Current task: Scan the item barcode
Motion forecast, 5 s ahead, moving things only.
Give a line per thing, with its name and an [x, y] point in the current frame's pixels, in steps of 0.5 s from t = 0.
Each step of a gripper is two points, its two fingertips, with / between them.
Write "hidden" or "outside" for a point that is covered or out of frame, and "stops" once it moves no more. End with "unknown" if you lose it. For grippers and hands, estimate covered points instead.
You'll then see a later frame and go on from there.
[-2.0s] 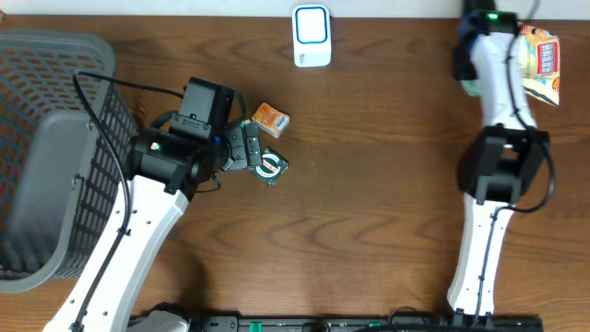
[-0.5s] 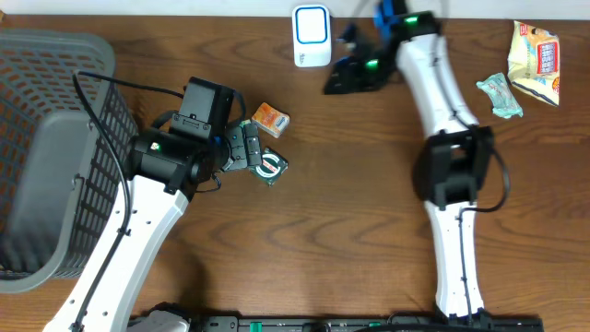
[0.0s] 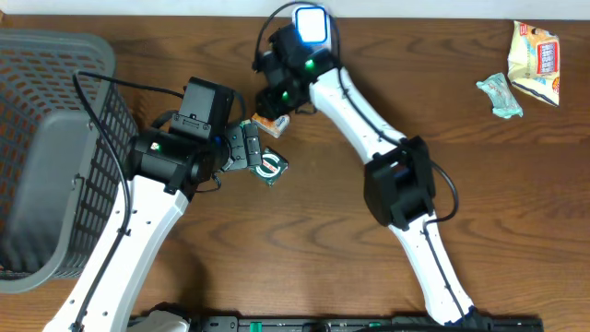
orange tissue pack: [270, 120] [292, 125] [314, 130] [332, 135] [328, 136] [307, 128] [323, 142] [333, 151] [332, 152] [327, 142] [335, 114]
robot's right gripper: [260, 112]/[276, 103] [283, 124]/[287, 122] [328, 130]/[345, 122] [323, 145]/[337, 138] [332, 140]/[332, 140] [310, 132]/[310, 132] [322, 157]/[322, 157] [358, 136]/[370, 138] [330, 147]/[344, 146] [331, 152]/[331, 152] [345, 106]/[345, 106]

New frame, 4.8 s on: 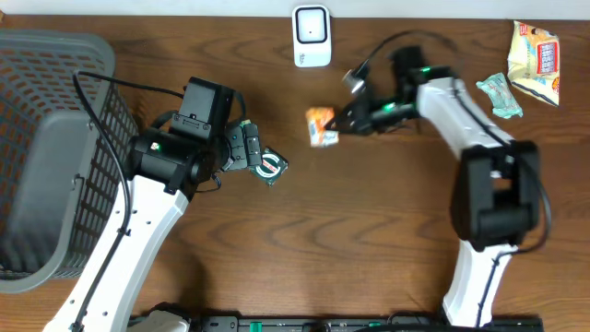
orange tissue pack: [322, 126] [354, 95] [348, 97] [344, 106] hidden hidden hidden hidden hidden hidden hidden
robot's right gripper: [330, 123]/[330, 123] [358, 97]/[358, 97] [352, 98]/[352, 98] [347, 104]/[347, 104] [368, 116]/[368, 116] [344, 40]/[344, 40] [329, 10]/[329, 10] [330, 19]/[330, 19] [329, 22]/[329, 22] [442, 34]/[442, 34] [537, 82]/[537, 82]

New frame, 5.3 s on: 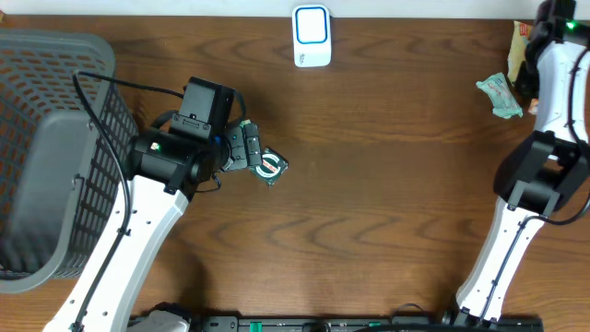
orange tissue pack: [544, 107] hidden hidden [554, 126] stops
robot's right gripper: [550, 97]/[555, 97] [531, 101]/[547, 104] [421, 55]/[440, 64] [288, 90]/[313, 84] [241, 134]/[261, 128] [238, 139]/[256, 135] [248, 131]/[263, 129] [240, 137]/[254, 136] [247, 138]/[247, 138] [256, 127]/[256, 127] [305, 88]/[305, 88]

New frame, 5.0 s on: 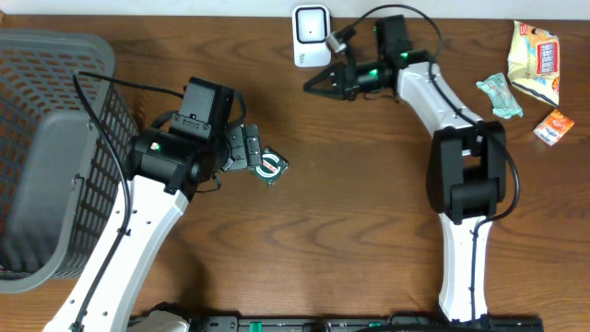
green and white tissue pack: hidden hidden hidden hidden hidden hidden [276, 113] [299, 104] [315, 98] [316, 103] [321, 101]
robot's right gripper: [305, 88]/[305, 88] [268, 115]/[279, 116] [239, 140]/[256, 135] [237, 137]/[253, 133] [238, 145]/[238, 145] [242, 147]/[242, 147] [279, 112]/[279, 112] [303, 103]/[303, 103] [318, 97]/[318, 97] [319, 104]/[319, 104] [315, 105]/[315, 105]

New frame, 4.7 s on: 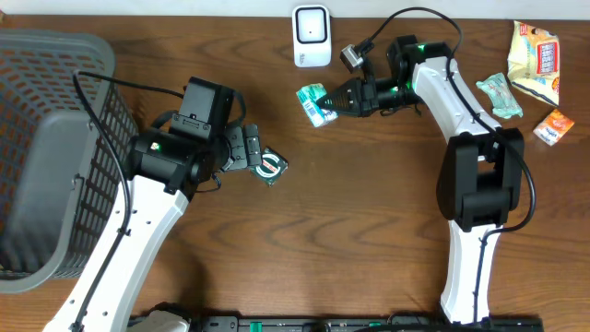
green and white tissue pack: [316, 105] [324, 99] [332, 93] [343, 87] [354, 82] [359, 81] [348, 84] [343, 88] hidden hidden hidden
robot's right gripper: [319, 104]/[319, 104] [314, 105]/[314, 105] [330, 93]/[330, 93] [355, 83]/[355, 83] [361, 80]/[361, 80] [359, 81]/[359, 81] [350, 84]/[350, 84] [344, 88]/[344, 88] [330, 120]/[330, 120] [325, 81]/[325, 81] [321, 32]/[321, 32]

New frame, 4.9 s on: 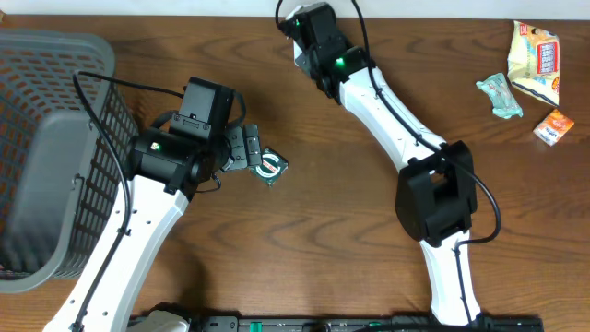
robot's right gripper: [321, 43]/[321, 43] [318, 16]/[318, 16] [318, 19]/[318, 19] [376, 12]/[376, 12] [498, 72]/[498, 72] [515, 88]/[546, 90] [421, 71]/[442, 78] [316, 106]/[346, 102] [264, 134]/[296, 119] [269, 151]/[308, 149] [263, 159]/[301, 165]

